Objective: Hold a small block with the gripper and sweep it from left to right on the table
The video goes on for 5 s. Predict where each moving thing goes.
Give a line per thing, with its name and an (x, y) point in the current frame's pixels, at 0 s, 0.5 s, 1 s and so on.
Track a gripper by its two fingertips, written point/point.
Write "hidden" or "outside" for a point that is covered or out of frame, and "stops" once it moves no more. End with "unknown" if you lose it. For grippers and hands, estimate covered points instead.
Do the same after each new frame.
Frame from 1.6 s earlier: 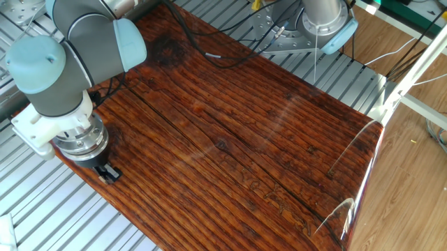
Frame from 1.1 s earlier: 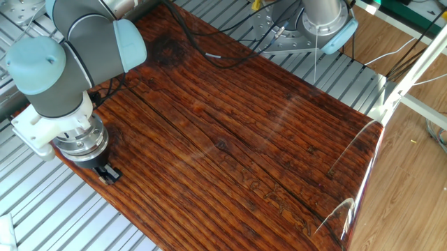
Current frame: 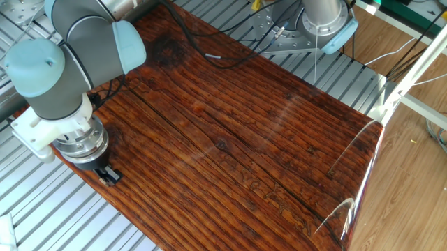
small block: (110, 178) (110, 179) (110, 179) (111, 179) (111, 180) (111, 180) (111, 181) (112, 182) (112, 182) (114, 184) (115, 187)

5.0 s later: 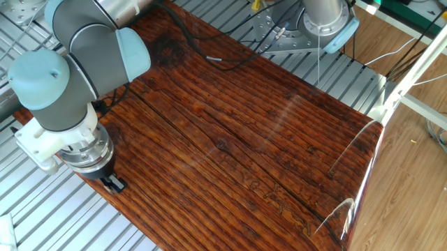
small block: (115, 187) (117, 189) (119, 190) (121, 192) stops
gripper: (114, 187)/(113, 187) (115, 188)/(114, 188) (116, 191)/(116, 190) (118, 191)/(118, 191) stops

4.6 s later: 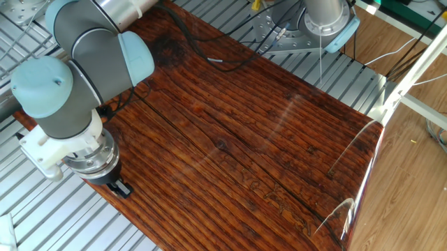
small block: (122, 191) (124, 192) (125, 194) (126, 195) (127, 195) (129, 196) (130, 197) (133, 199) stops
gripper: (120, 192)/(120, 192) (122, 192)/(121, 192) (123, 193)/(123, 193) (124, 194)/(123, 193) (125, 194)/(125, 194) (126, 196)/(126, 195) (128, 196)/(128, 195) (131, 198)/(130, 198) (133, 197)/(133, 196) (131, 198)/(131, 198) (130, 200)/(130, 200)

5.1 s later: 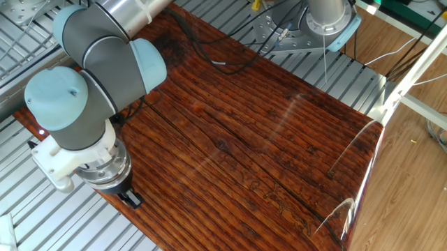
small block: (133, 202) (133, 203) (134, 203) (134, 204) (135, 204) (136, 204) (137, 205) (138, 206) stops
gripper: (130, 200)/(130, 200) (131, 201)/(130, 201) (132, 201)/(132, 201) (134, 202)/(133, 202) (134, 203)/(134, 202) (134, 203)/(134, 203) (136, 203)/(135, 202) (137, 204)/(136, 203) (138, 205)/(137, 205) stops

